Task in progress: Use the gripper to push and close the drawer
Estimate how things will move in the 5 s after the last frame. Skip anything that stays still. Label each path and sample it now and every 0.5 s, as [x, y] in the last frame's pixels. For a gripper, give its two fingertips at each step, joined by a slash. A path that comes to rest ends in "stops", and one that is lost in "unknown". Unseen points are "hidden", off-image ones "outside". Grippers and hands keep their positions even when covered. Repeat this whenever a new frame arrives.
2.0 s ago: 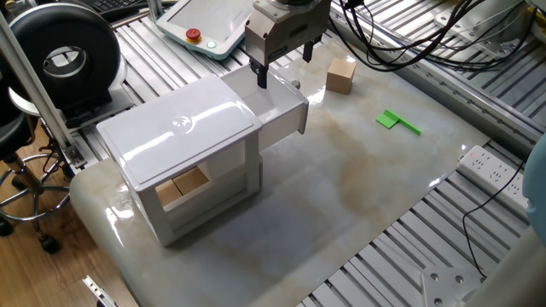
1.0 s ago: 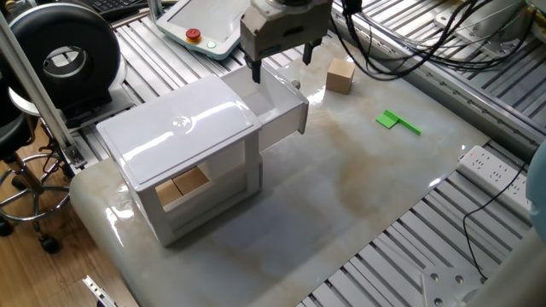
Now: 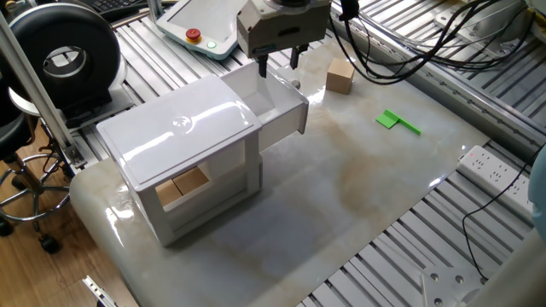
gripper: [278, 70]/[281, 69] [280, 69]/[283, 68] [282, 68]/[285, 67] [288, 62]/[291, 61] [294, 59]/[297, 57] [289, 55]/[290, 53] [280, 49]/[280, 46] [287, 54]/[286, 51] [289, 55]/[287, 53] [290, 55]/[289, 53] [298, 55]/[296, 53]

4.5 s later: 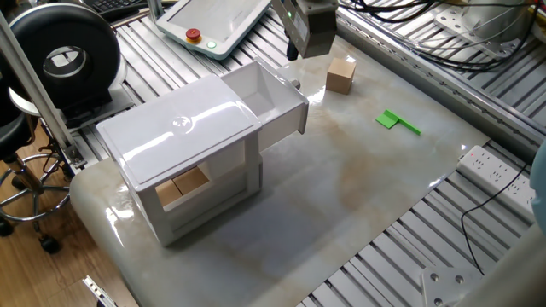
gripper: [289, 55]/[288, 53] [297, 55]/[295, 53] [303, 56]/[302, 54] [307, 57]/[306, 55] [309, 68]/[308, 66] [310, 74]/[309, 72] [306, 79]/[304, 77] [304, 82]/[303, 80] [302, 84]/[301, 82] [298, 86]/[296, 84] [294, 89]/[293, 86]

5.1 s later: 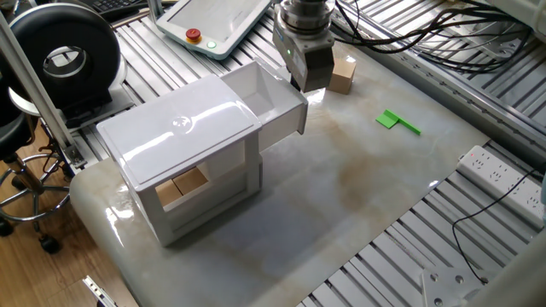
white plastic drawer: [233, 119] [229, 121] [225, 123] [222, 125] [216, 129] [210, 132] [204, 135] [194, 141] [191, 142] [187, 145] [183, 147]
gripper: [293, 89]/[292, 86] [289, 90]/[288, 88] [286, 92]/[285, 90] [282, 95]/[281, 93] [279, 96]/[278, 93] [273, 98]/[272, 96] [267, 102]/[266, 100] [260, 106]/[259, 104] [251, 110]/[250, 108] [245, 113]/[245, 110] [250, 108]/[249, 105]

